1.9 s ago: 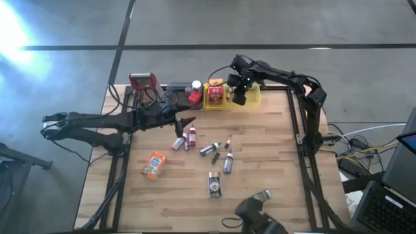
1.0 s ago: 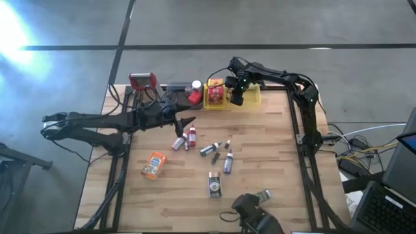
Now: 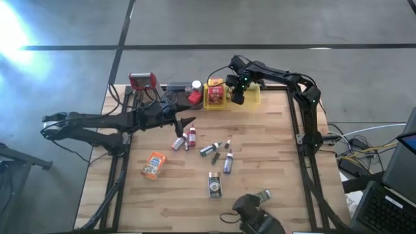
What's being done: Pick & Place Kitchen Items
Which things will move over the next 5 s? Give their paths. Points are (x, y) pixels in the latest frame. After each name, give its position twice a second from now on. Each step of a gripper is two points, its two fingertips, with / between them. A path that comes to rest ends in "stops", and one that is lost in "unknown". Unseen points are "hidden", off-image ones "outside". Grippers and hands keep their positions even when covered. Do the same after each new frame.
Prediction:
robot's left gripper: (191, 107)/(196, 118) (191, 107)/(196, 118) (192, 107)/(197, 117) (193, 107)/(197, 119) (192, 111)/(196, 122) (179, 115)/(186, 124) (178, 115)/(185, 121) (180, 122)/(187, 127) (182, 131)/(188, 135) (181, 132)/(188, 137) (180, 134)/(187, 139)
robot's right gripper: (233, 96)/(234, 91) (233, 96)/(233, 92) (247, 118)/(247, 118) (266, 125)/(266, 125) (273, 124)/(273, 124) stops

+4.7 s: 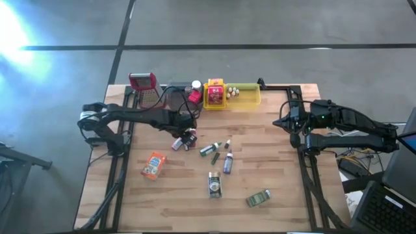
robot's left gripper: (181, 133)/(187, 138) (180, 134)/(187, 139) (180, 131)/(186, 136) (180, 133)/(186, 137) (181, 134)/(185, 137) (181, 134)/(185, 136) (180, 134)/(184, 137) (181, 126)/(184, 128) (179, 124)/(182, 126) (179, 128)/(186, 133) (171, 132)/(177, 138)

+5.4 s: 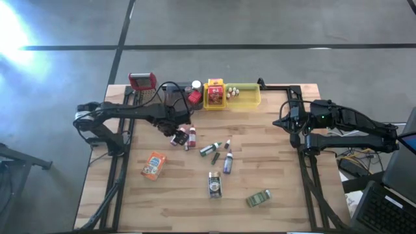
purple food coloring bottle: (177, 136) (177, 136) (177, 136) (177, 136) (182, 134) (192, 127) (203, 120) (217, 118) (227, 115) (231, 113) (232, 113)
robot's left gripper: (170, 133)/(178, 139) (170, 137)/(179, 143) (171, 139)/(179, 144) (171, 139)/(176, 142) (171, 139)/(176, 142) (181, 123)/(185, 127) (206, 120)/(207, 127) (221, 118)/(223, 125) (228, 113)/(231, 121) (233, 112)/(235, 119) (234, 112)/(236, 119)
robot's right gripper: (273, 124)/(273, 124) (273, 124)/(273, 124) (273, 124)/(273, 124) (273, 124)/(273, 124) (273, 124)/(273, 124) (267, 117)/(267, 117) (251, 116)/(251, 115) (238, 117)/(238, 108) (232, 119)/(233, 104) (231, 117)/(232, 105) (232, 114)/(232, 108)

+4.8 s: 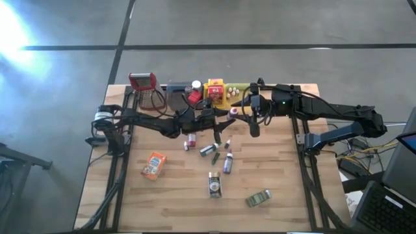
purple food coloring bottle: (232, 114) (232, 113) (235, 110) (250, 96) (255, 86) (252, 85) (253, 87) stops
robot's left gripper: (234, 112)/(236, 119) (234, 112)/(236, 120) (227, 103)/(234, 115) (213, 102)/(221, 113) (207, 105)/(215, 115) (205, 107)/(213, 117) stops
robot's right gripper: (231, 115)/(232, 107) (232, 114)/(232, 108) (235, 111)/(236, 106) (251, 95)/(253, 91) (252, 84)/(255, 82) (249, 84)/(252, 82) (250, 85)/(253, 83) (250, 88)/(254, 86) (249, 88)/(255, 84) (253, 79)/(258, 75) (261, 68)/(266, 65)

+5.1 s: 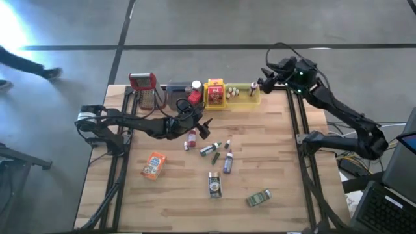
robot's left gripper: (204, 108)/(212, 118) (204, 108)/(212, 118) (204, 108)/(213, 118) (204, 108)/(213, 118) (205, 107)/(213, 117) (205, 106)/(214, 116) (195, 108)/(203, 119) (180, 119)/(187, 130) (175, 124)/(182, 133) (175, 126)/(182, 136) (175, 122)/(182, 132)
robot's right gripper: (262, 69)/(266, 65) (262, 77)/(263, 74) (251, 92)/(251, 91) (246, 99)/(246, 99) (235, 105)/(235, 104) (228, 116)/(228, 116) (252, 130)/(252, 130) (272, 138)/(272, 138) (280, 139)/(280, 139) (278, 132)/(278, 132) (267, 128)/(267, 128)

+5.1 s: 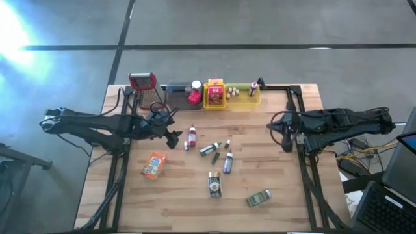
robot's left gripper: (175, 122)/(183, 132) (173, 117)/(182, 127) (175, 125)/(182, 134) (168, 141)/(175, 149) (172, 141)/(178, 149) (171, 132)/(180, 139) (171, 131)/(180, 139) (150, 143)/(165, 150) (150, 153)/(165, 162) stops
robot's right gripper: (267, 126)/(267, 126) (267, 124)/(267, 124) (278, 128)/(278, 128) (284, 124)/(284, 124) (295, 124)/(295, 124) (301, 122)/(301, 122) stops

